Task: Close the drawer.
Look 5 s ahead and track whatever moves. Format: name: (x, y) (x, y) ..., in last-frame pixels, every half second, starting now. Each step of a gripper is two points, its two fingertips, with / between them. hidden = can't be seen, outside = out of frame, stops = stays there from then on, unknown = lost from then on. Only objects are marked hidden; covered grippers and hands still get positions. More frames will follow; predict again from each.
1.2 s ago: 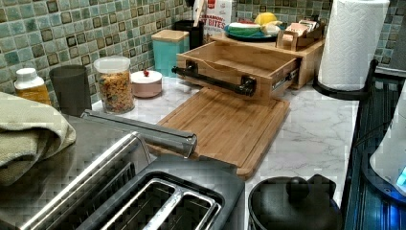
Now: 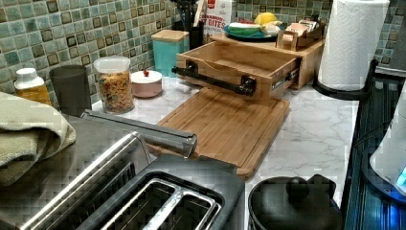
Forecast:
wooden drawer with black handle: (236, 70) (236, 70) (236, 70) (236, 70) (236, 70) (238, 69) (246, 65) (252, 62) (258, 58) (264, 55) (265, 55)
black robot gripper: (187, 30)/(190, 30) (189, 59)/(192, 59) (192, 75)/(196, 76) (196, 87)/(200, 88) (199, 88)/(203, 89) (203, 87)/(207, 87) (214, 81)/(218, 81) (225, 72)/(229, 73) (237, 64)/(241, 64) (248, 55)/(252, 56) (252, 53)/(255, 54)

